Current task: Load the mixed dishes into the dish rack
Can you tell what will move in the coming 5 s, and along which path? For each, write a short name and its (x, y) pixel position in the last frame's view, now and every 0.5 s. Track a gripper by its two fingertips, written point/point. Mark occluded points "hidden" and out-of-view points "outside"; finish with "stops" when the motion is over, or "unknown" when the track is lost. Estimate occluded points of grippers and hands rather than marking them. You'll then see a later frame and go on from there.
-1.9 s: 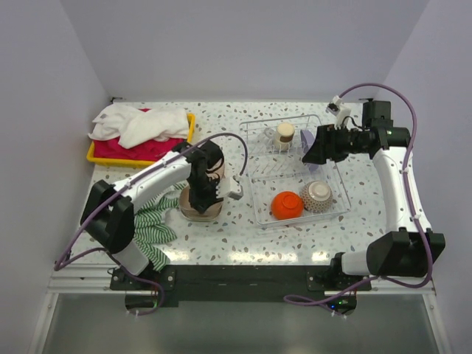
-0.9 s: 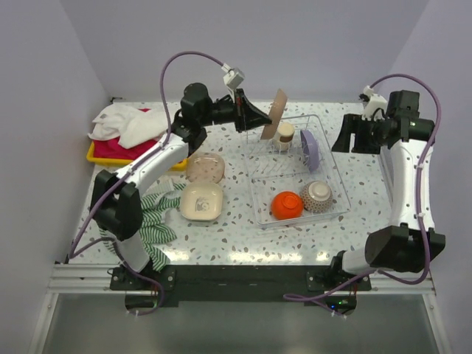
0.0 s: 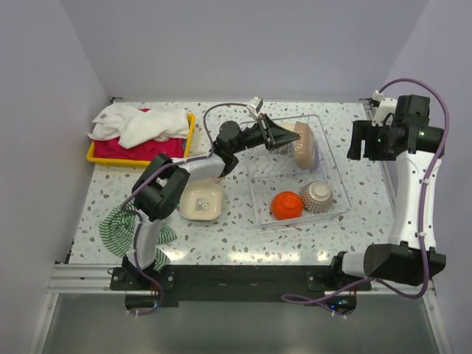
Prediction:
brown square plate: (303, 145) (291, 136) (293, 145) (300, 148) (301, 149) (300, 151) stops
robot's left gripper: (298, 135)/(298, 135) (285, 126)/(285, 126) (288, 134)/(288, 134) (298, 135)/(298, 135) (299, 136)/(299, 136) (299, 147)/(301, 142) (287, 153)/(295, 145) (238, 149)/(250, 153) (196, 194)/(195, 215) (203, 207)/(200, 224) (202, 223)/(202, 225)
robot's right gripper: (349, 155)/(371, 155) (349, 161)/(371, 162) (352, 161)/(374, 161) (354, 162)/(377, 162) (353, 163)/(376, 163) (350, 168)/(373, 168) (345, 166)/(366, 167) (336, 157)/(354, 158) (319, 149)/(334, 150) (316, 152)/(331, 153) (316, 154)/(331, 155)

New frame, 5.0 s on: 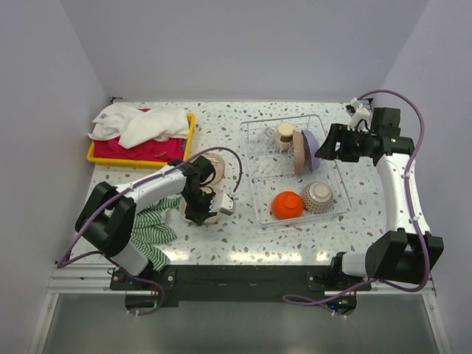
cream square plate: (201, 203) (204, 201) (213, 154) (264, 133) (270, 129) (283, 141) (286, 149) (278, 161) (272, 168) (278, 171) (285, 173)
robot's left gripper: (202, 223)/(202, 225) (204, 218)/(204, 220) (217, 167)/(217, 168) (264, 133)/(264, 133) (267, 122)/(267, 121) (282, 131)/(282, 131) (284, 138)/(284, 138) (279, 150)/(281, 143) (276, 153)/(280, 147) (272, 159)/(275, 156) (271, 160)/(273, 157)
robot's right gripper: (316, 154)/(331, 155) (316, 155)/(331, 156) (318, 150)/(333, 152) (325, 149)/(341, 149) (332, 152)/(351, 152) (335, 156)/(354, 155) (335, 160)/(354, 159) (334, 161)/(354, 160) (332, 167)/(351, 166) (331, 168)/(350, 167) (330, 172)/(349, 171)

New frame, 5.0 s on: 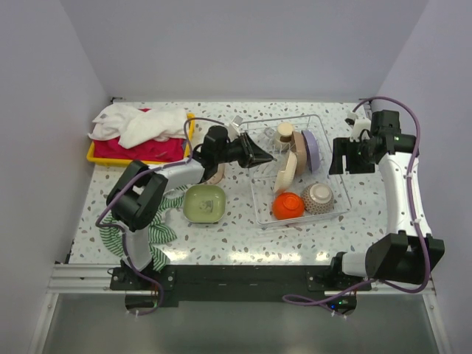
cream square plate: (285, 173) (285, 173) (285, 173) (286, 173) (288, 168) (290, 160) (291, 152) (291, 147) (289, 149) stops
cream and brown cup: (284, 136) (284, 136) (284, 136) (284, 136) (286, 135) (288, 134) (291, 133) stops
robot's left gripper: (271, 159)/(272, 157) (277, 151)/(283, 148) (284, 165)/(289, 164) (288, 165)/(291, 165) (291, 161)/(291, 161) (292, 151)/(292, 151) (295, 147)/(295, 147) (289, 140)/(289, 140) (285, 147)/(289, 139) (251, 145)/(262, 142) (208, 183)/(215, 197)
robot's right gripper: (330, 172)/(349, 171) (329, 172)/(348, 171) (330, 173)/(349, 172) (329, 175)/(349, 174) (329, 173)/(349, 172) (331, 168)/(350, 168) (331, 167)/(351, 166) (332, 162)/(352, 161) (333, 161)/(353, 160) (329, 159)/(348, 158) (322, 152)/(340, 152)

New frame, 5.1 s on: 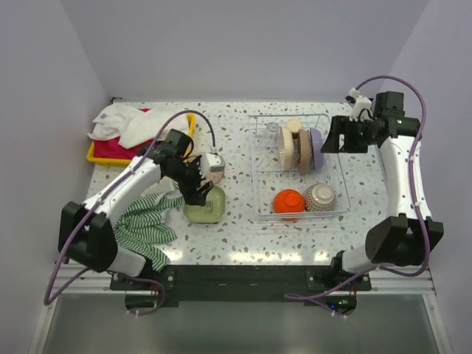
green square plate: (204, 204) (204, 204) (204, 204) (217, 187) (245, 151) (262, 133) (269, 130) (274, 137) (274, 141) (278, 143) (278, 146)
robot's left gripper: (200, 187)/(206, 204) (200, 208)/(198, 229) (208, 215)/(205, 230) (203, 220)/(203, 220) (242, 156)/(242, 156) (270, 126)/(270, 126) (268, 124)/(268, 124) (272, 129)/(272, 128) (272, 132)/(272, 132) (280, 132)/(280, 132) (275, 138)/(275, 138)
robot's right gripper: (322, 150)/(339, 150) (320, 153)/(336, 153) (320, 156)/(337, 156) (320, 157)/(338, 157) (322, 153)/(339, 153) (327, 154)/(345, 153) (333, 149)/(352, 148) (334, 151)/(353, 150) (333, 156)/(353, 155) (332, 159)/(351, 157) (331, 162)/(351, 160)

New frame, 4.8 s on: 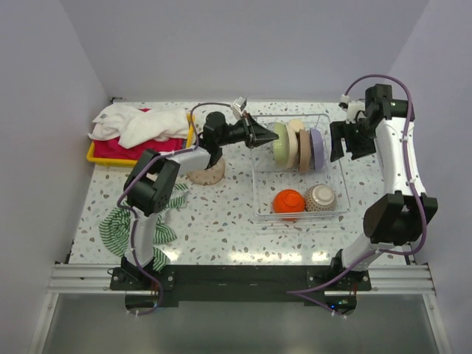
green square plate: (280, 145) (275, 148) stops
translucent pink plate: (206, 168) (206, 168) (206, 168) (206, 168) (206, 168) (206, 168) (209, 165) (218, 127) (239, 138) (250, 127) (256, 127)
robot's left gripper: (278, 137)/(278, 137) (274, 139)/(274, 139) (270, 148)/(275, 139) (237, 154)/(248, 151) (204, 167)/(209, 183) (203, 171)/(204, 189) (207, 181)/(207, 182) (220, 141)/(221, 141) (249, 134)/(249, 134) (248, 121)/(248, 121) (255, 122)/(255, 122)
robot's right gripper: (332, 160)/(352, 158) (331, 162)/(350, 160) (330, 161)/(350, 159) (326, 158)/(344, 157) (322, 142)/(340, 140) (322, 141)/(339, 140) (322, 140)/(340, 139) (324, 142)/(342, 140) (327, 148)/(346, 146) (331, 157)/(351, 155) (332, 158)/(353, 155)

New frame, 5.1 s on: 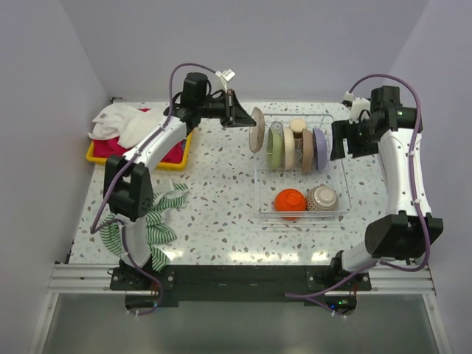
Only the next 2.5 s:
translucent pink plate: (257, 130) (259, 141) (262, 149) stops
robot's left gripper: (255, 123)/(256, 123) (260, 136)/(260, 136) (265, 144)/(268, 142) (231, 140)/(247, 134) (197, 113)/(218, 124) (174, 135)/(197, 147)
robot's right gripper: (332, 158)/(353, 155) (333, 163)/(354, 160) (333, 168)/(354, 165) (331, 166)/(353, 162) (335, 143)/(364, 145) (339, 169)/(368, 174)

